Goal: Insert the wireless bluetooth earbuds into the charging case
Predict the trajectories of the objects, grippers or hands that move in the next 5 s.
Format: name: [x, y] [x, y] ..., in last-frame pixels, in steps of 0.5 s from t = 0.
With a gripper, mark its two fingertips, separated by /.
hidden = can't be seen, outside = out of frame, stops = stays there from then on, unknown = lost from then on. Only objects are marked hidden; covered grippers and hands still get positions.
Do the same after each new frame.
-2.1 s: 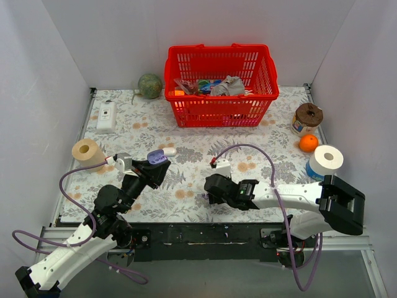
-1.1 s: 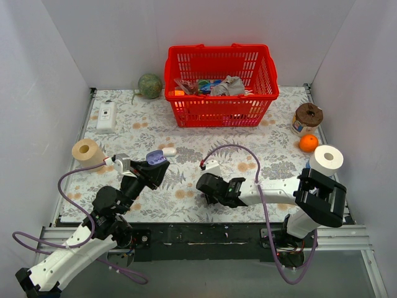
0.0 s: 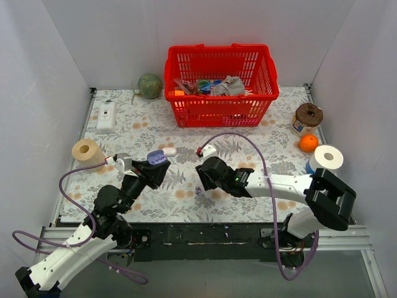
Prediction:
robot's right gripper: [202, 180]/[211, 175] [199, 187]/[210, 183] [200, 190]/[210, 186] [196, 189]/[206, 185] [196, 187]/[199, 186] [196, 187]/[196, 187] [201, 185]/[201, 185] [210, 177]/[210, 177] [208, 182]/[214, 177] [204, 184]/[210, 178] [205, 184]/[211, 179]

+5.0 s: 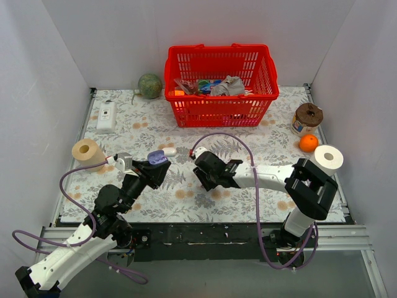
purple earbud: [202, 185] [202, 185] [202, 185] hidden hidden hidden hidden [210, 187] stops
robot's right gripper: [205, 184]/[211, 179] [204, 187]/[210, 182] [200, 185]/[208, 178] [195, 187]/[204, 181] [198, 188]/[207, 182] [198, 186]/[204, 182] [201, 186]/[205, 183] [203, 155]/[203, 155] [209, 181]/[214, 177] [207, 181]/[213, 178] [212, 187]/[218, 183]

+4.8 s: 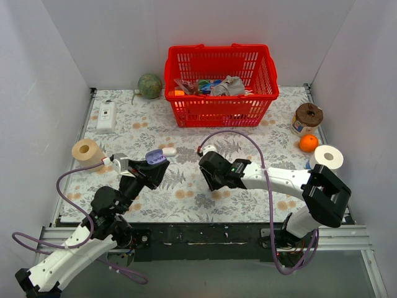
purple charging case: [155, 157] [155, 157] [155, 157] [156, 157] [156, 157] [155, 157] [154, 158] [151, 158] [149, 158] stops
robot's right gripper: [210, 184]/[216, 181] [212, 185]/[218, 182] [216, 188]/[221, 185] [213, 190]/[219, 187] [213, 192]/[219, 188] [209, 190]/[217, 187] [202, 181]/[207, 176] [206, 188]/[208, 182] [204, 193]/[205, 187] [206, 191]/[207, 187] [202, 187]/[204, 180]

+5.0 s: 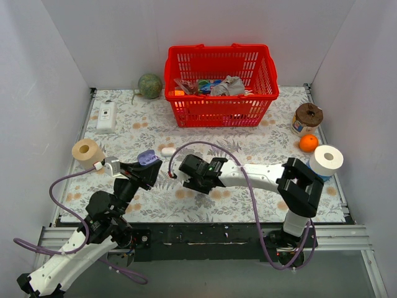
robot's right gripper: [202, 188]/[204, 181] [214, 186]/[214, 186] [211, 196]/[211, 196] [207, 193]/[207, 193] [205, 187]/[205, 187] [200, 180]/[203, 176] [213, 178]/[222, 176] [208, 179]/[218, 177] [203, 183]/[212, 175] [212, 187]/[220, 178] [209, 187]/[218, 182]

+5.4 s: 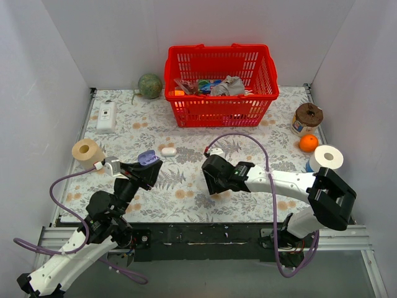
purple earbud: hidden [210, 188] [210, 188] [210, 188] hidden hidden hidden hidden hidden hidden [199, 169]
robot's right gripper: [210, 189]/[219, 186] [215, 185]/[223, 180] [212, 185]/[218, 178] [212, 186]/[217, 182] [211, 193]/[219, 184] [207, 194]/[215, 183] [206, 193]/[212, 184] [208, 190]/[211, 186] [205, 181]/[209, 179] [206, 176]/[210, 177] [201, 173]/[210, 174]

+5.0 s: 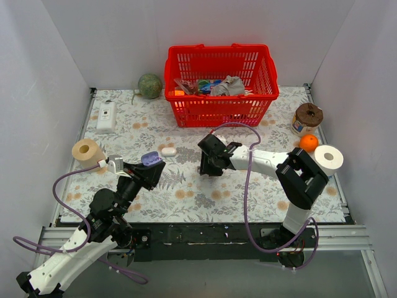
robot's right gripper: [201, 173]/[210, 174] [199, 169]/[206, 167] [200, 168]/[205, 163] [198, 170]/[203, 164] [198, 171]/[201, 168] [190, 177]/[193, 176] [188, 155]/[196, 151] [202, 164]/[208, 160] [201, 165]/[206, 160] [197, 164]/[203, 160] [197, 165]/[201, 162]

